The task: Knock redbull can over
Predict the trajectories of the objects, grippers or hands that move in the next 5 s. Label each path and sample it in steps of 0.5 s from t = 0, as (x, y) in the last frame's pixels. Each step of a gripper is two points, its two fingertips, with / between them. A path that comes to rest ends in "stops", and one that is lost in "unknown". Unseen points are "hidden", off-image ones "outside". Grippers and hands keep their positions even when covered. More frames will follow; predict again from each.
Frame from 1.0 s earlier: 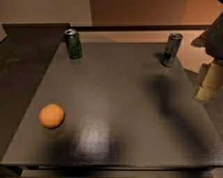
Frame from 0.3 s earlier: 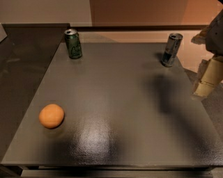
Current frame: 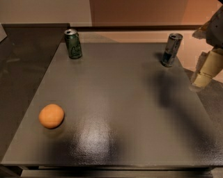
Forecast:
robot gripper: (194, 89)/(194, 35) (189, 76)/(197, 30) (184, 69)/(199, 30) (181, 67)/(201, 33) (178, 66)/(200, 37) (175, 66)/(196, 40) (169, 67)/(189, 43) (166, 65)/(183, 41) (163, 61)/(176, 42) (164, 54)/(171, 45) (164, 50)/(171, 43)

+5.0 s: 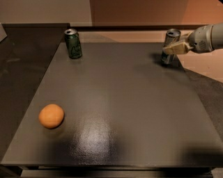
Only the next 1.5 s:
silver and blue Red Bull can: (170, 47) (166, 45) (164, 46) (163, 47)
robot gripper: (164, 50)/(171, 43) (161, 50)/(166, 42) (159, 52)/(164, 44) (159, 52)/(163, 44)

